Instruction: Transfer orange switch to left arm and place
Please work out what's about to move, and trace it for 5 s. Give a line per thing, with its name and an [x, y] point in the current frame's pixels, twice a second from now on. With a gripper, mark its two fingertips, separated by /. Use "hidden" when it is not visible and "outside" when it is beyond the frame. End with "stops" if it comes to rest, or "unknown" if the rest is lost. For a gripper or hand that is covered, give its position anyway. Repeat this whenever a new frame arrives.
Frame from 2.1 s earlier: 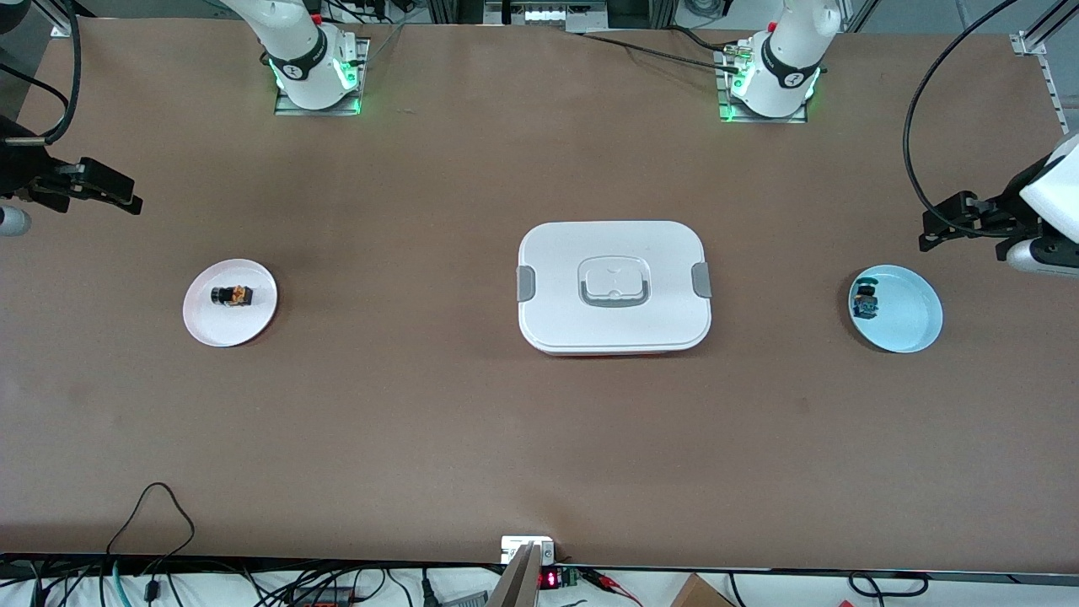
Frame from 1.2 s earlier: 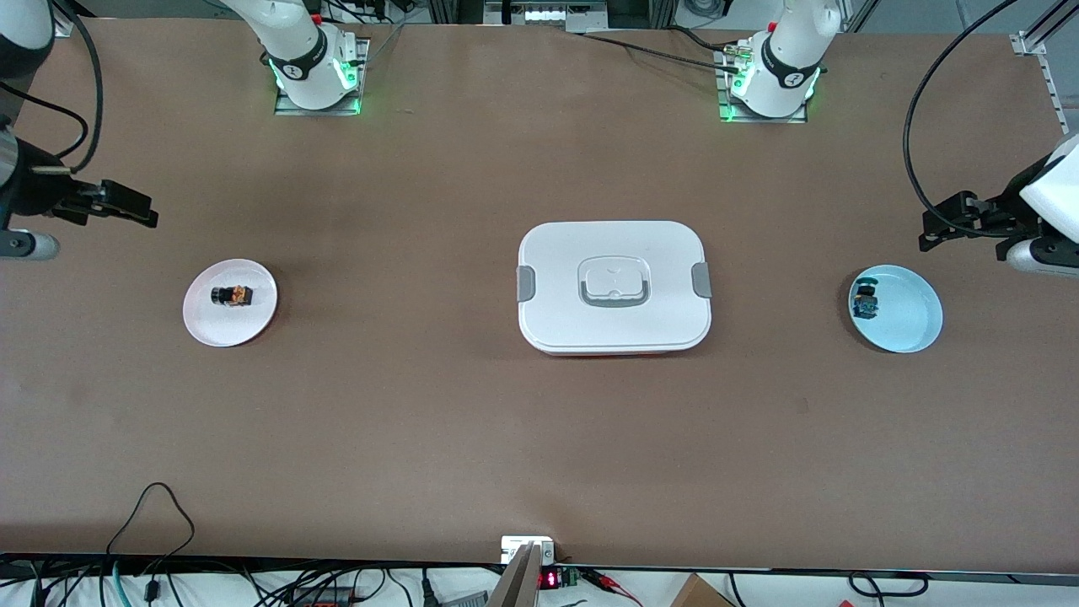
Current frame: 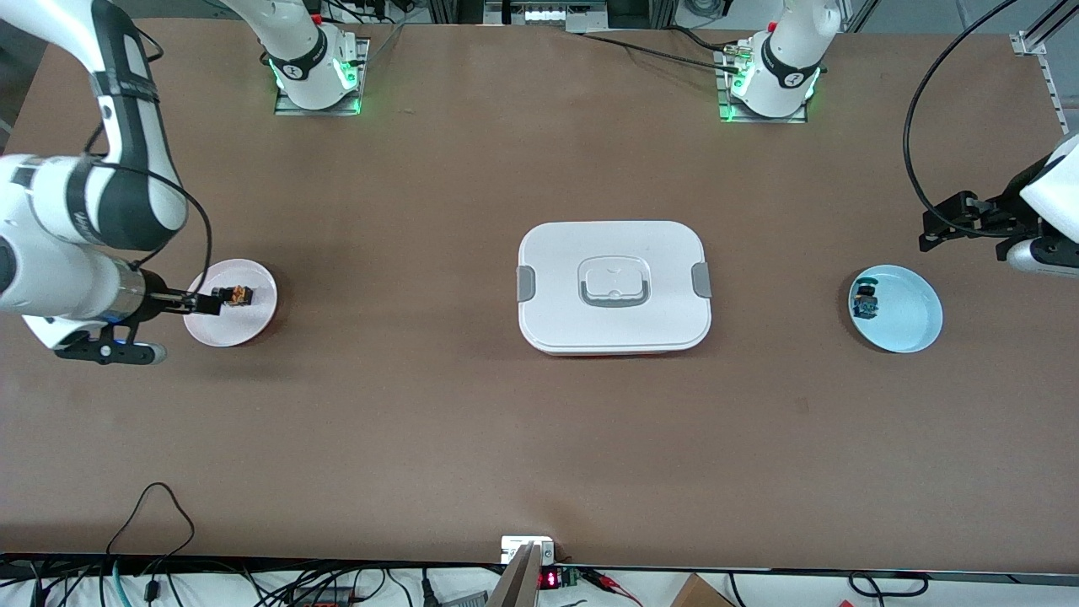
robot's right gripper: [159, 302]/[213, 308] [183, 303]/[230, 307] [202, 295]/[246, 299] [201, 293]/[245, 296] [203, 292]/[247, 294] [206, 295]/[249, 297] [208, 296]/[251, 298] [210, 297]/[252, 299] [215, 299]/[248, 298] [203, 291]/[237, 290] [185, 297]/[223, 293]

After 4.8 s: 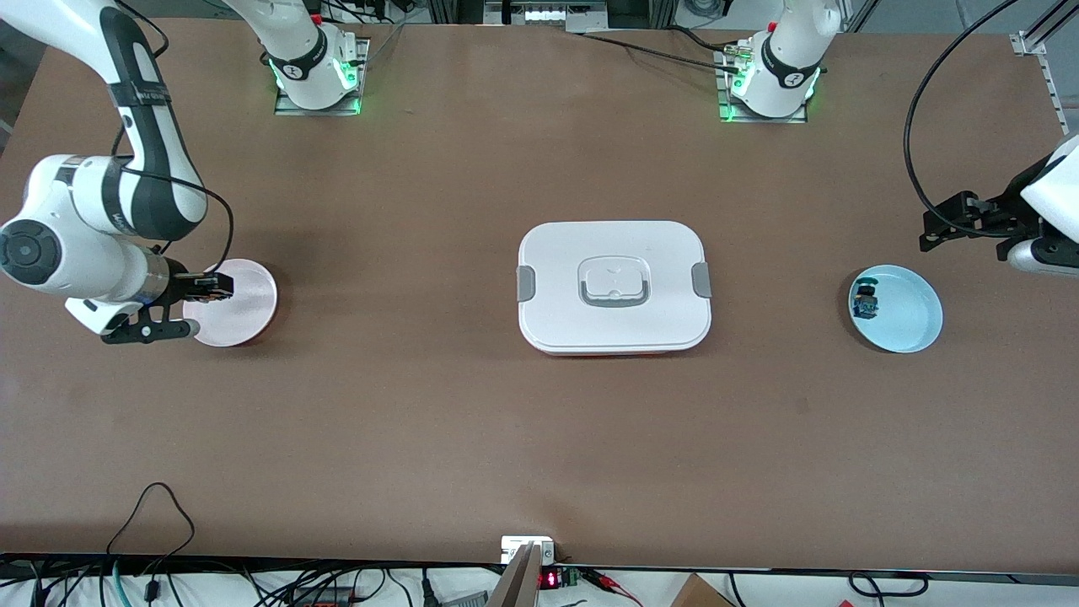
orange and black switch: [212, 287] [244, 269] [302, 255] [425, 235] [537, 196] [577, 180] [604, 174] stops
robot's left gripper: [924, 245]/[995, 254] [909, 231]/[978, 241] [900, 236]/[957, 245] [846, 199]/[857, 214] [761, 206]/[744, 212] [667, 175]/[665, 178] [610, 166]/[616, 171] [606, 166]/[612, 170] [604, 152]/[610, 160] [600, 150]/[605, 164] [597, 154]/[600, 165]
robot's right gripper: [190, 294]/[227, 291] [197, 290]/[239, 281] [283, 269]/[318, 248] [424, 255]/[450, 212] [547, 221]/[561, 165] [581, 209]/[587, 153] [612, 199]/[615, 142] stops

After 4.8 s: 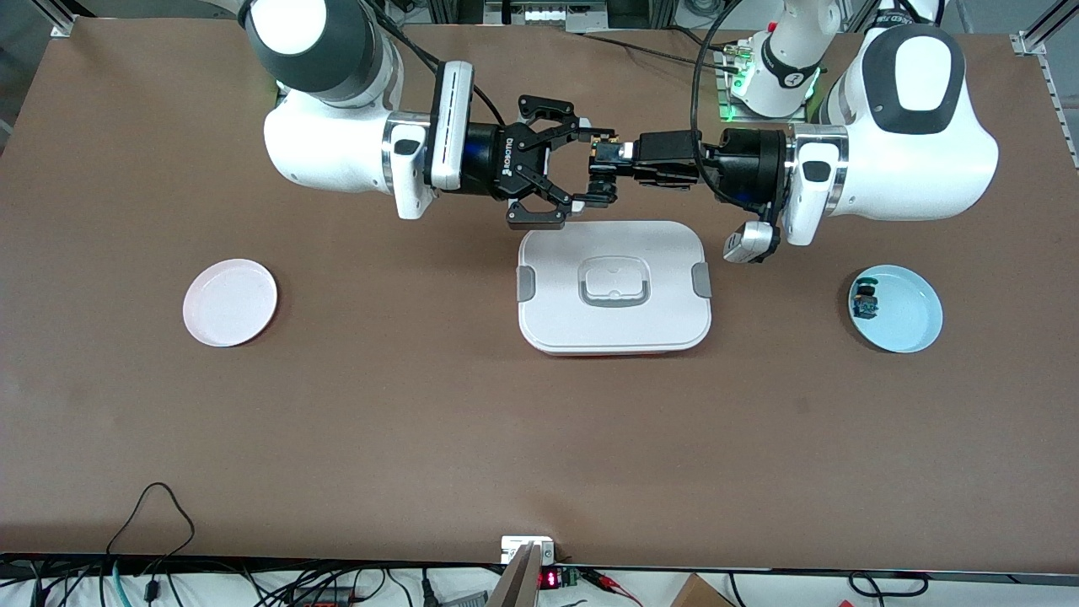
orange and black switch: [602, 174] [602, 174] [674, 187] [779, 209] [886, 234] [928, 273] [927, 293] [912, 304] [905, 310] stops
robot's left gripper: [597, 154]/[600, 165] [597, 154]/[600, 165] [631, 161]/[631, 171] [793, 207]/[798, 210] [881, 224]/[897, 225] [924, 271]/[945, 272] [931, 295]/[954, 296] [913, 301]/[935, 303] [896, 304]/[926, 307] [913, 320]/[965, 324] [955, 318]/[1019, 321]
robot's right gripper: [611, 197]/[615, 140] [611, 199]/[615, 139] [594, 212]/[601, 135] [522, 239]/[529, 159] [397, 255]/[396, 179] [350, 269]/[347, 198] [314, 275]/[320, 215] [258, 309]/[296, 279] [201, 277]/[256, 274] [118, 255]/[181, 259] [100, 248]/[166, 250]

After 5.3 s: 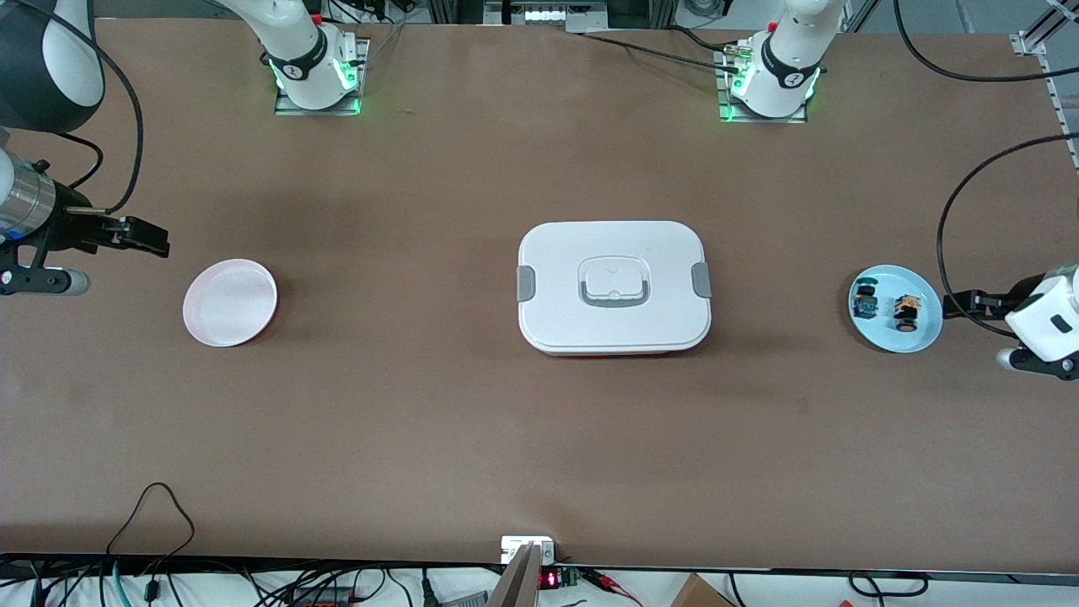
robot's left gripper: [949, 312]/[1012, 320] [944, 259]/[1014, 266] [967, 234]/[1035, 238] [958, 215]/[1024, 216] [961, 218]/[1027, 218] [962, 224]/[1028, 225] stops
robot's right gripper: [98, 247]/[164, 251] [100, 250]/[163, 254] [85, 241]/[150, 245] [76, 231]/[143, 234] [77, 229]/[144, 232] [78, 229]/[145, 231] [77, 229]/[145, 231] [76, 229]/[144, 231] [77, 230]/[145, 232] [87, 233]/[155, 235] [91, 235]/[159, 237]

